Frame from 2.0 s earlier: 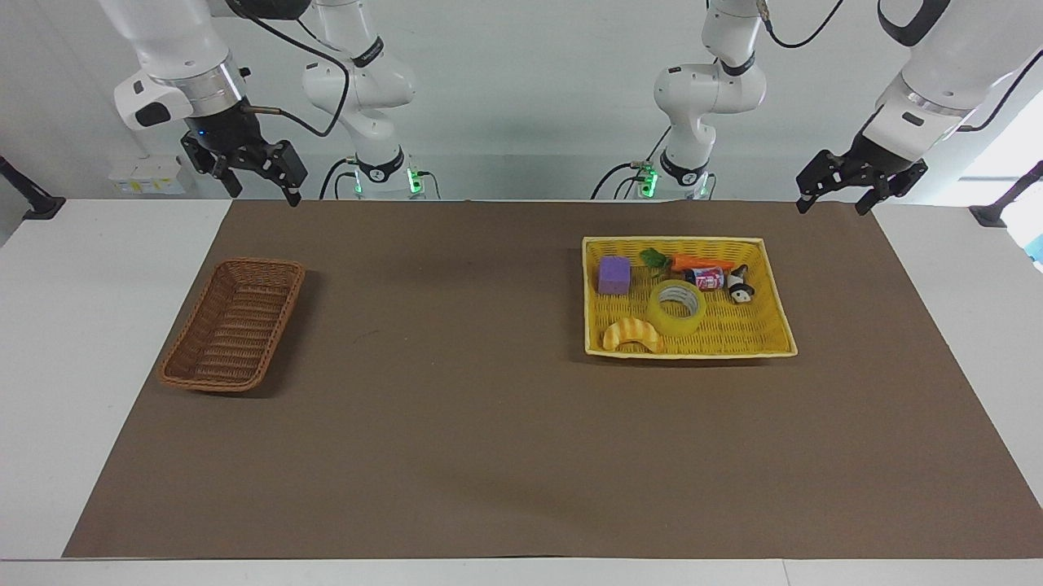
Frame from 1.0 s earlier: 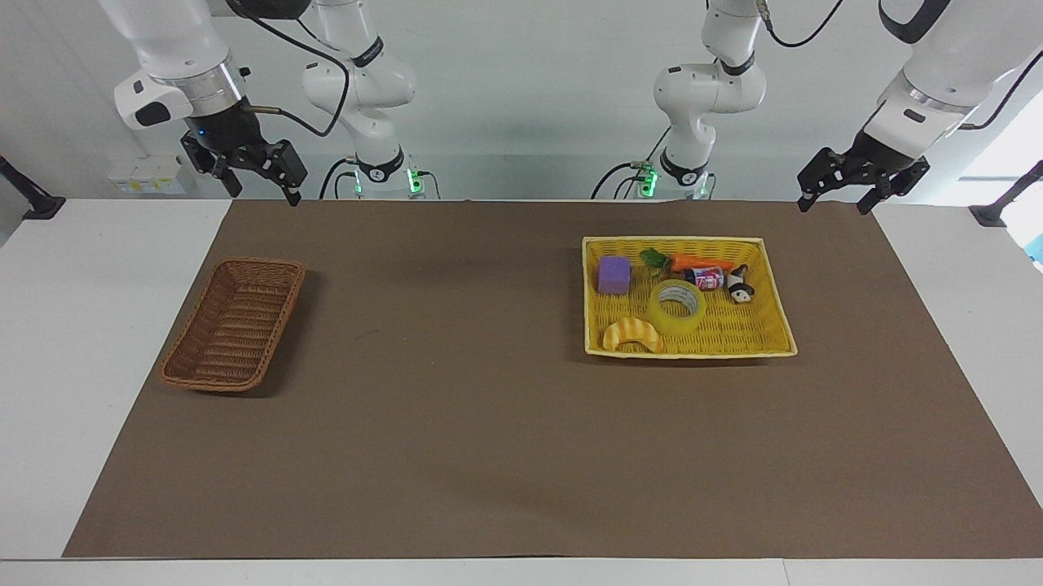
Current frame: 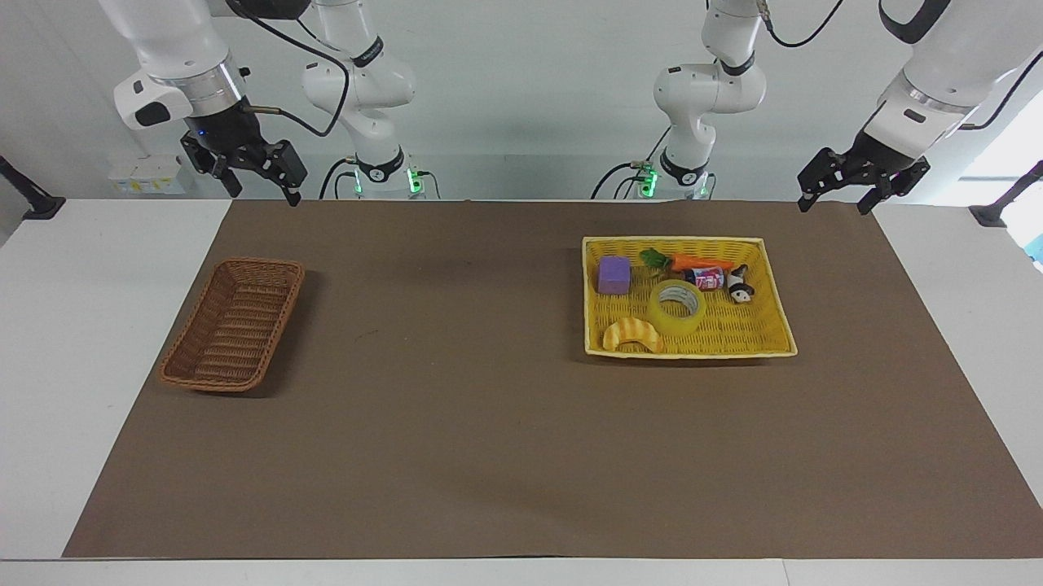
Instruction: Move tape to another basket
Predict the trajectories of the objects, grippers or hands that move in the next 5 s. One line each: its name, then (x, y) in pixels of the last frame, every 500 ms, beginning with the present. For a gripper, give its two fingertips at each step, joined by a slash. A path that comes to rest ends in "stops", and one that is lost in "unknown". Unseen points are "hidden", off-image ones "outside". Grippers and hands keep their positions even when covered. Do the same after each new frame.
yellow tape roll: (676, 306) (676, 306) (676, 306) (676, 306) (676, 306) (676, 306) (677, 305) (682, 302) (698, 293) (678, 288) (614, 270)
robot's left gripper: (805, 207)/(861, 209) (805, 208)/(860, 209) (779, 223)/(831, 226) (734, 263)/(783, 268) (706, 295)/(751, 300) (687, 307)/(729, 311) (691, 311)/(702, 311) (701, 303)/(711, 303) (717, 290)/(726, 290) (696, 290)/(704, 289) (630, 269)/(638, 269)

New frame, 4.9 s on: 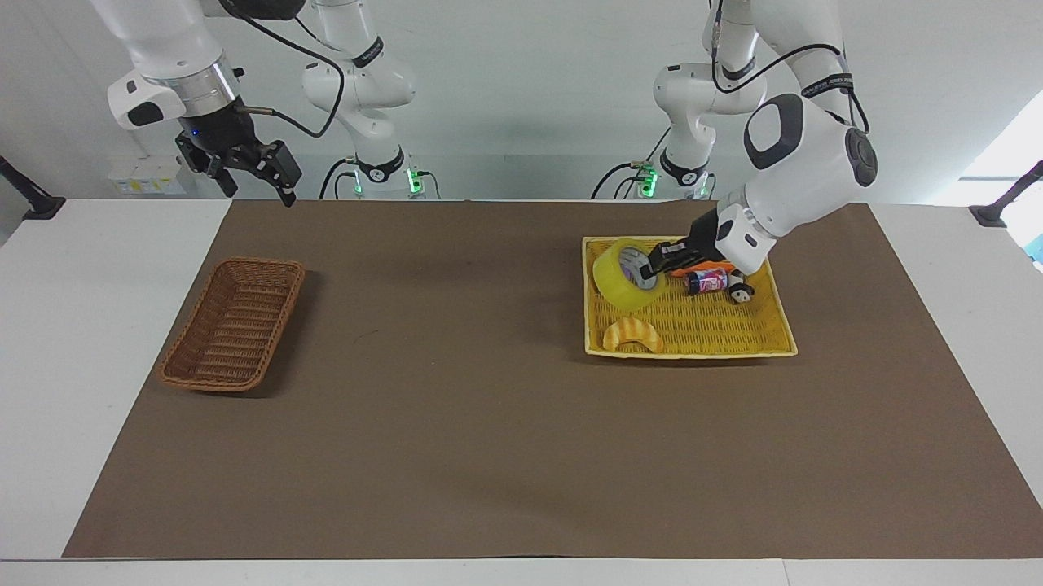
yellow tape roll: (627, 275) (571, 256) (543, 252) (517, 239) (507, 230) (500, 230) (445, 237) (336, 260) (258, 243) (235, 238) (234, 269)
robot's left gripper: (644, 275)/(651, 274) (588, 257)/(596, 258) (561, 254)/(568, 254) (534, 240)/(541, 241) (524, 231)/(532, 232) (520, 229)/(529, 230) (525, 215)/(559, 223) (614, 261)/(655, 259) (732, 289)/(773, 284) (777, 266)/(828, 269) (778, 263)/(829, 266)
robot's right gripper: (235, 192)/(290, 201) (313, 194)/(366, 189) (426, 188)/(470, 175) (471, 217)/(510, 204) (472, 232)/(507, 218) (480, 229)/(503, 220) (436, 246)/(437, 246) (324, 270)/(324, 270) (246, 256)/(246, 256) (220, 249)/(220, 248) (219, 285)/(219, 285)

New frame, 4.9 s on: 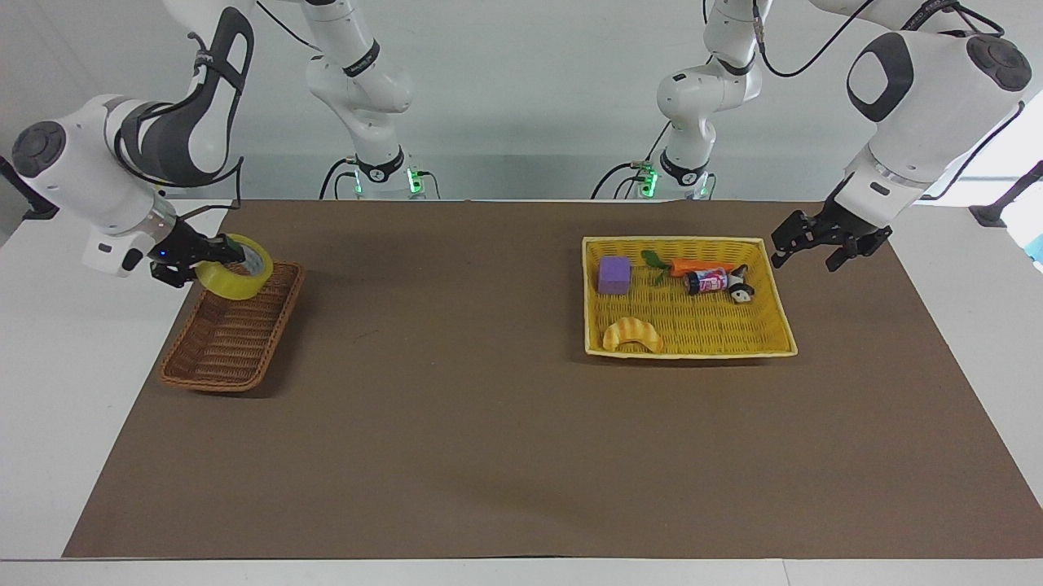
yellow tape roll: (235, 267) (228, 287) (230, 302) (238, 312) (238, 324) (235, 332) stops
robot's left gripper: (778, 264)/(829, 267) (778, 263)/(829, 266) (779, 263)/(829, 266) (779, 263)/(829, 266) (781, 263)/(832, 265) (786, 251)/(838, 253) (774, 238)/(831, 242) (795, 216)/(854, 217) (799, 209)/(857, 209) stops
robot's right gripper: (220, 279)/(220, 279) (217, 308)/(217, 308) (214, 314)/(214, 314) (228, 322)/(230, 321) (197, 335)/(236, 322) (196, 351)/(249, 348) (199, 264)/(250, 276) (211, 173)/(263, 187) (243, 173)/(294, 185) (226, 174)/(279, 185) (241, 171)/(297, 179)

